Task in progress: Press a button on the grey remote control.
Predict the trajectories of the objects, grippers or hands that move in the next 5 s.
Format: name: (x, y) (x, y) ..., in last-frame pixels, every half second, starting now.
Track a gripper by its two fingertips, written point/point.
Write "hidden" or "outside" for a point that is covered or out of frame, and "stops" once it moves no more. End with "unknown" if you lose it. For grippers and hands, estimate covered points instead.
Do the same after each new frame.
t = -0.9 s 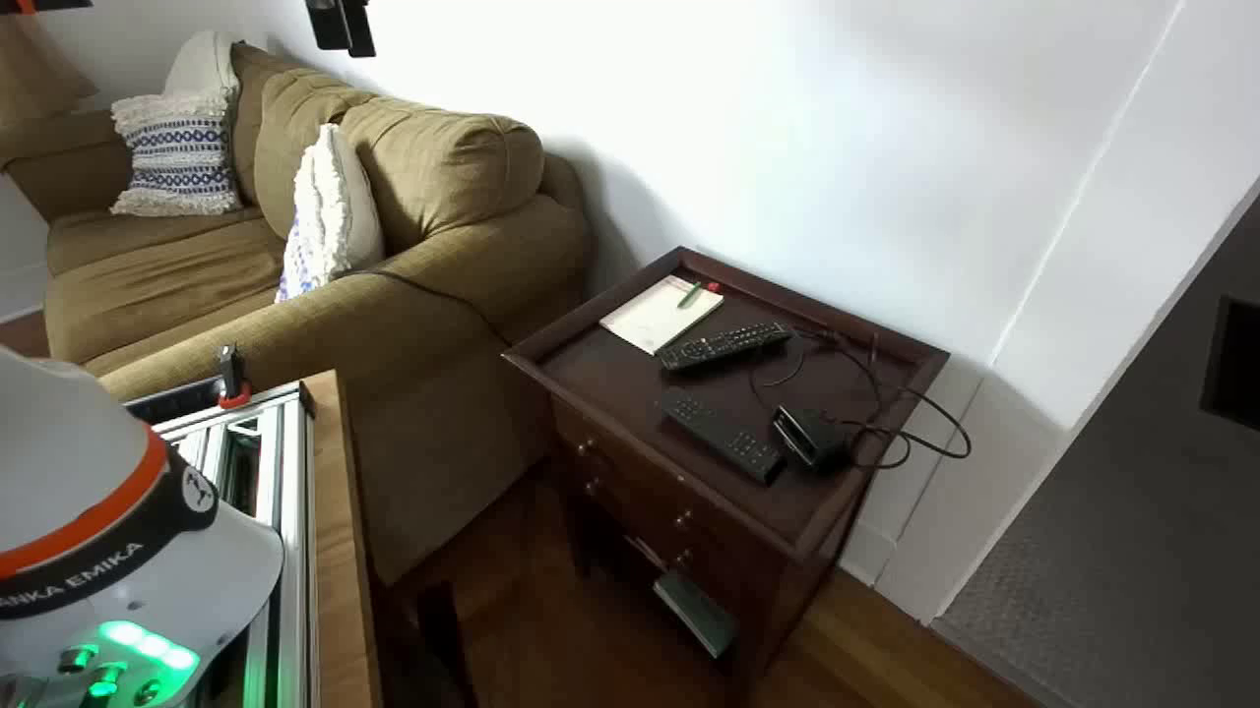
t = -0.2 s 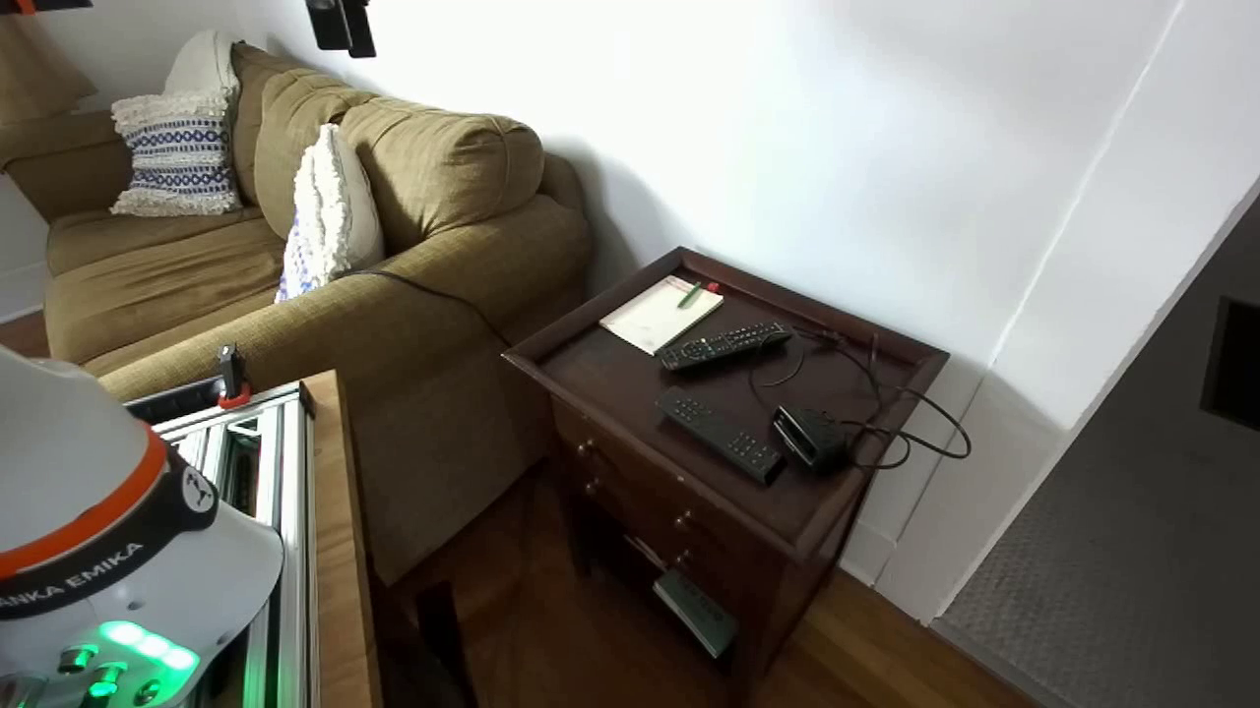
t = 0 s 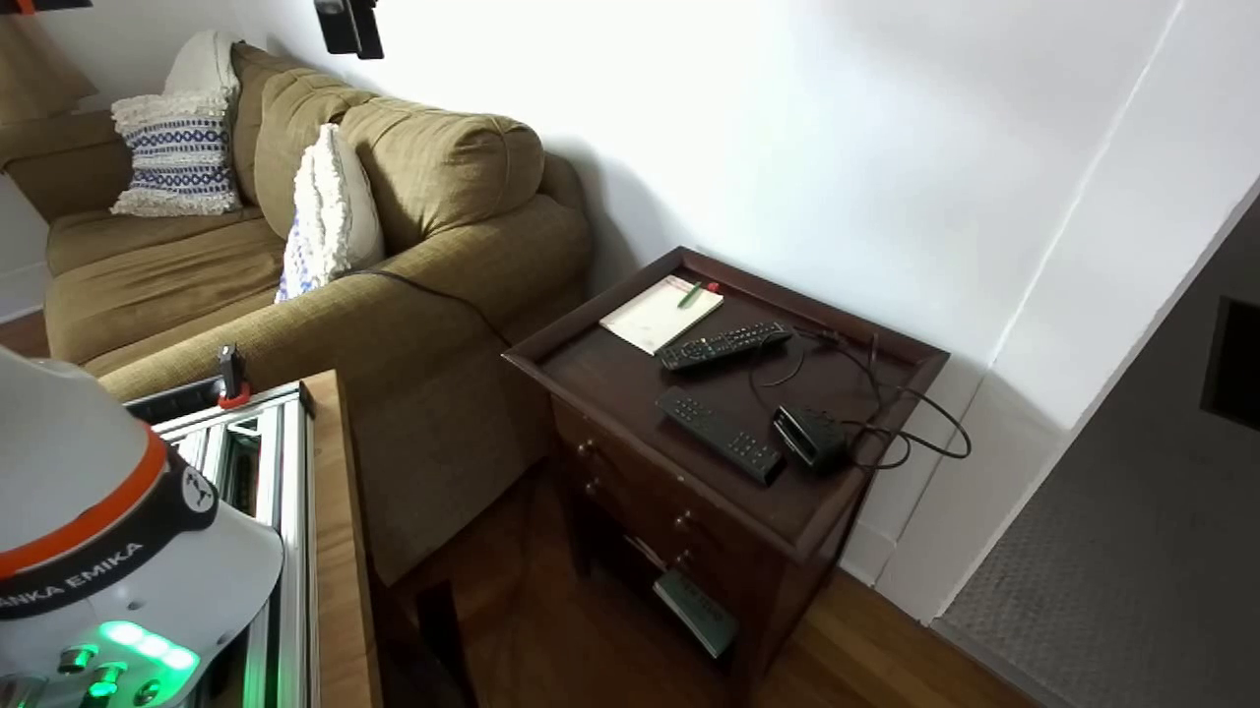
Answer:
gripper: (354, 55)/(378, 62) (465, 149)/(474, 125) (563, 262)/(551, 217) (651, 334)/(627, 284) (653, 335)/(629, 285) (665, 361)/(643, 307) (680, 370)/(669, 335) (706, 367)/(705, 364) (714, 399)/(714, 398) stops

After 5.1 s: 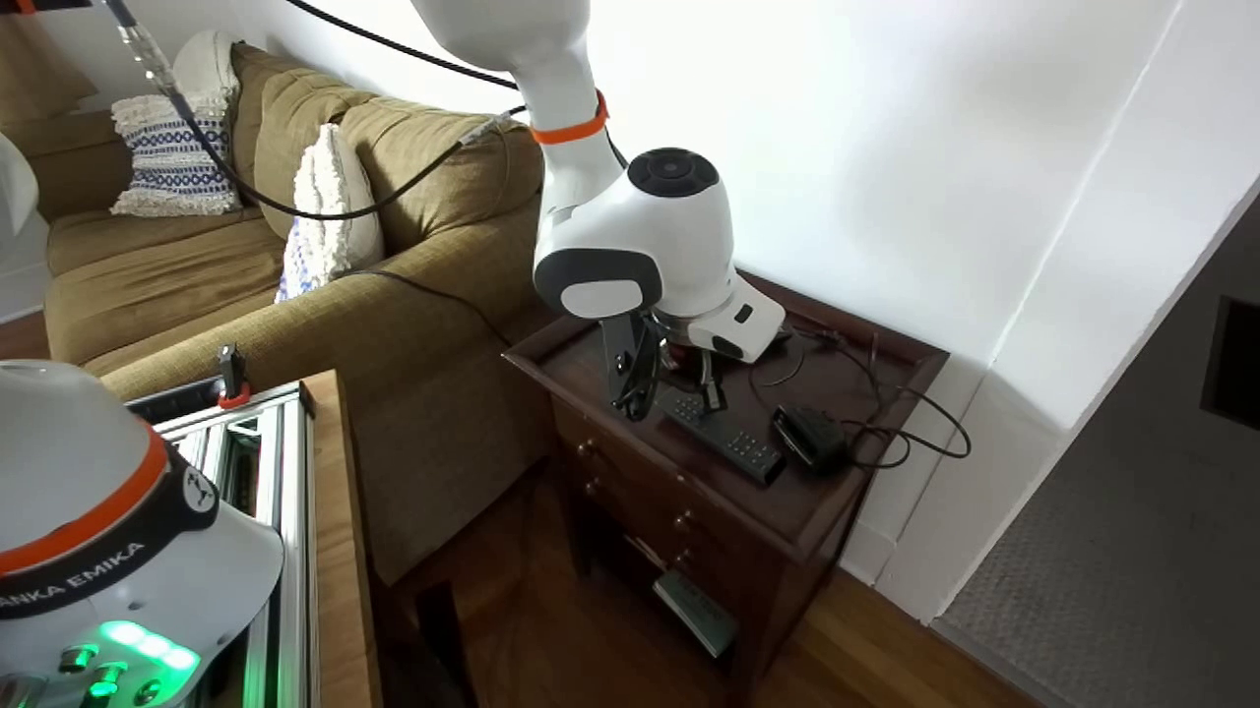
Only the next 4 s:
gripper: (711, 403)/(711, 403) (712, 407)/(712, 407) (713, 410)/(713, 409) (713, 410)/(713, 409) (718, 398)/(718, 397) (723, 396)/(722, 395) (699, 373)/(689, 351) (670, 327)/(652, 284) (649, 315)/(629, 270)

